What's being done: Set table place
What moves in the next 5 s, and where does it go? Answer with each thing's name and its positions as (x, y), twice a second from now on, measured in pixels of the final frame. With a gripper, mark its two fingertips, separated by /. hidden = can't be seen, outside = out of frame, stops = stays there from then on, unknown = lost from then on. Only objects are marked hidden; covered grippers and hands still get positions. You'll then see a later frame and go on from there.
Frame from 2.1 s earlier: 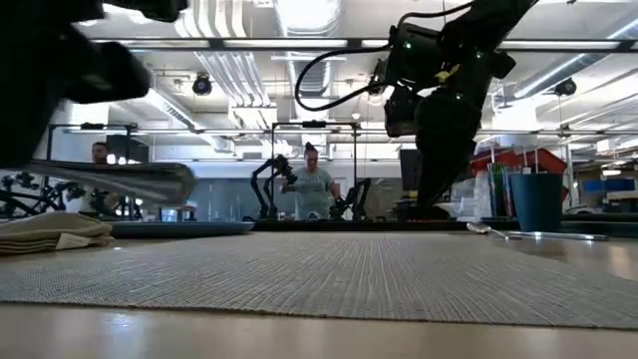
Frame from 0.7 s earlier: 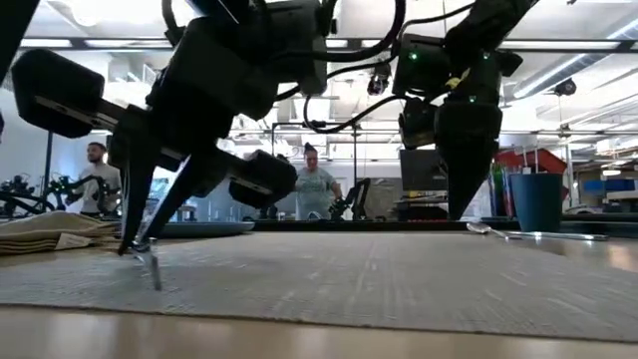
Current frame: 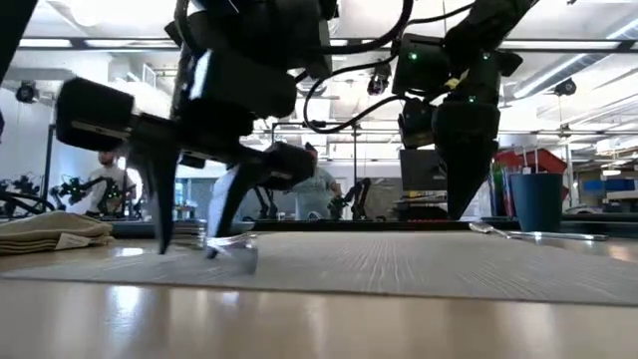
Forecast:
silver fork: (217, 244) (220, 244) (220, 244) (220, 244) (222, 244) (221, 231) (192, 164) (199, 232) (197, 242) (202, 245) (223, 248)
left gripper: (161, 253)/(209, 257) (262, 136)/(291, 144) (212, 81)/(231, 87) (159, 45)/(171, 47) (122, 69)/(131, 71) (119, 72)/(128, 74) (109, 71)/(118, 72) (88, 69)/(98, 68) (58, 88)/(67, 91) (73, 94)/(84, 94) (83, 135)/(96, 133)
right gripper: (450, 219)/(457, 220) (442, 215)/(450, 216) (346, 177)/(354, 180) (249, 157)/(259, 164) (202, 219)/(225, 225) (193, 234)/(215, 237) (154, 170)/(166, 175) (162, 242)/(174, 248) (151, 240)/(174, 248) (192, 237)/(214, 245) (240, 228)/(255, 233)

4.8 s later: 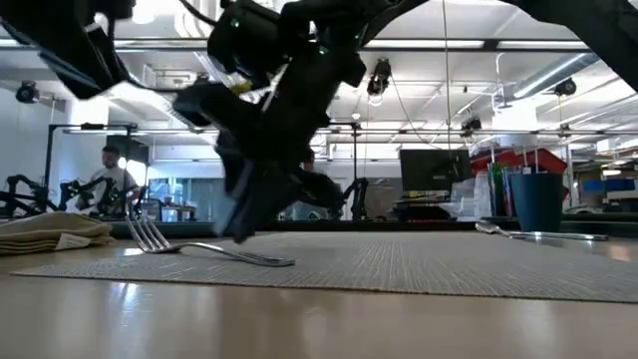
silver fork: (205, 247) (249, 248) (251, 248) (302, 243) (323, 243) (323, 243) (311, 243) (282, 241) stops
grey woven placemat: (352, 262) (367, 261) (369, 261) (414, 254) (414, 254) (414, 254) (411, 254) stops
silver spoon: (504, 231) (508, 231) (508, 231) (520, 230) stops
left gripper: (82, 98)/(94, 96) (86, 190)/(100, 188) (153, 259)/(164, 256) (238, 238)/(246, 235) (299, 194)/(308, 189) (347, 203)/(356, 196) (338, 242)/(348, 236) (286, 208)/(296, 205) (262, 221)/(278, 219) (266, 229)/(296, 222) (259, 238)/(289, 231)
right gripper: (217, 234)/(237, 242) (273, 217)/(281, 219) (358, 153)/(365, 157) (427, 190)/(438, 192) (419, 204)/(428, 206) (430, 217)/(438, 219) (456, 233)/(463, 236) (463, 241)/(472, 244) (462, 241)/(473, 244) (460, 240)/(473, 244) (452, 240)/(465, 246)

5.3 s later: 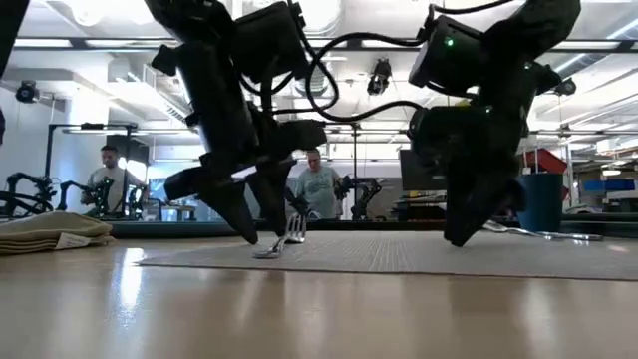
silver fork: (281, 240) (256, 242) (245, 242) (221, 222) (176, 198) (116, 210) (57, 221) (39, 223) (31, 222) (23, 222) (22, 221)
grey woven placemat: (405, 252) (385, 258) stops
left gripper: (253, 244)/(281, 237) (255, 241)/(282, 234) (243, 246)/(262, 243) (232, 226)/(241, 224) (181, 200)/(188, 199) (99, 210)/(103, 209) (16, 219)/(17, 219) (3, 205)/(7, 205) (7, 185)/(15, 185) (11, 166)/(23, 165) (111, 147)/(121, 146)
right gripper: (446, 239)/(459, 247) (426, 245)/(436, 249) (422, 245)/(432, 249) (421, 245)/(431, 249) (421, 245)/(431, 249) (420, 245)/(431, 249) (420, 245)/(431, 249) (410, 226)/(421, 230) (399, 203)/(409, 206) (387, 179)/(397, 182) (392, 143)/(400, 146)

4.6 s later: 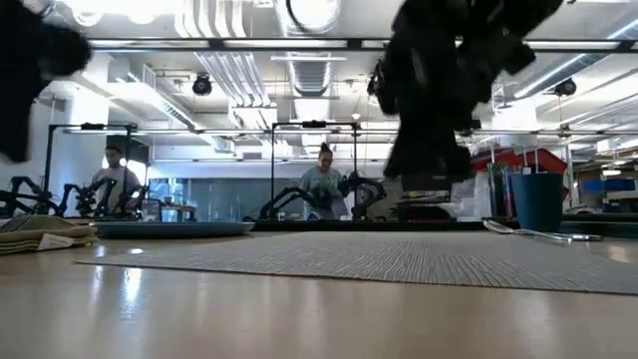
grey woven placemat: (383, 258) (383, 258) (383, 258) (383, 258) (383, 258) (383, 258) (383, 258) (383, 258) (373, 260) (363, 264) (284, 272)
silver spoon: (524, 231) (524, 231) (524, 231) (524, 231) (524, 231) (524, 231) (524, 231) (524, 231) (521, 231) (535, 232) (569, 235)
left gripper: (12, 162)/(25, 161) (136, 144)/(146, 142) (259, 126)/(266, 124) (262, 181)/(268, 179) (267, 199)/(273, 197) (273, 207)/(279, 205) (273, 221)/(279, 219) (270, 240)/(277, 237) (256, 244)/(263, 242) (240, 244)/(248, 242) (245, 241)/(252, 239)
right gripper: (385, 175)/(395, 177) (393, 135)/(402, 139) (402, 96)/(409, 100) (413, 185)/(420, 188) (425, 198)/(433, 201) (436, 192)/(445, 195) (423, 207)/(432, 210) (421, 218)/(428, 220) (439, 226)/(447, 228) (458, 235)/(467, 237) (483, 240)/(494, 241)

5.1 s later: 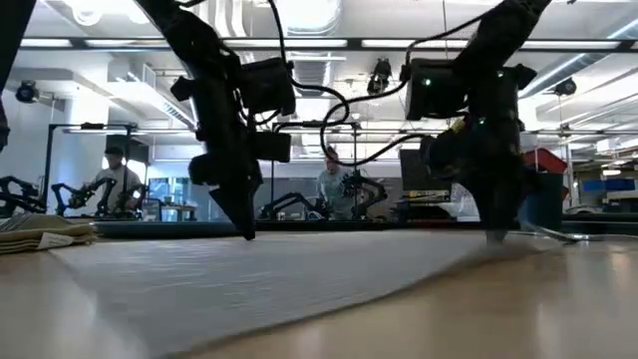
grey woven placemat: (264, 273) (263, 273) (261, 273) (260, 273) (262, 269) (299, 257) (309, 256) (309, 256) (309, 256) (309, 256) (318, 264)
silver spoon: (576, 235) (589, 236) (600, 237) (602, 238) (614, 239) (634, 242) (636, 245) (636, 245) (636, 245) (636, 245) hidden
left gripper: (247, 240)/(254, 238) (261, 229)/(268, 227) (266, 224)/(273, 222) (240, 243)/(248, 240) (234, 245)/(242, 243) (236, 242)/(244, 240) (257, 221)/(264, 219) (267, 211)/(273, 208) (227, 239)/(235, 237) (222, 244)/(231, 241) (217, 246)/(226, 243)
right gripper: (488, 240)/(500, 241) (463, 227)/(473, 229) (440, 218)/(449, 220) (434, 228)/(441, 229) (446, 238)/(455, 240) (470, 241)/(480, 243) (464, 225)/(473, 226) (428, 202)/(436, 205) (426, 207)/(433, 209) (434, 233)/(442, 235) (461, 238)/(471, 240)

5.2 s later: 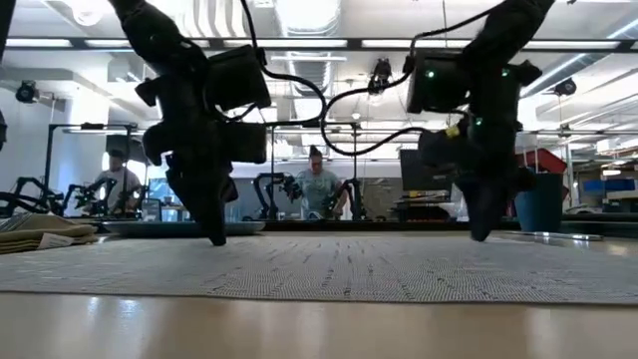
left gripper: (215, 246)/(224, 244) (247, 230)/(254, 227) (262, 223)/(269, 220) (266, 194)/(274, 191) outside outside outside outside outside outside outside
right gripper: (473, 239)/(482, 241) (517, 220)/(527, 221) outside outside outside outside outside outside outside outside outside

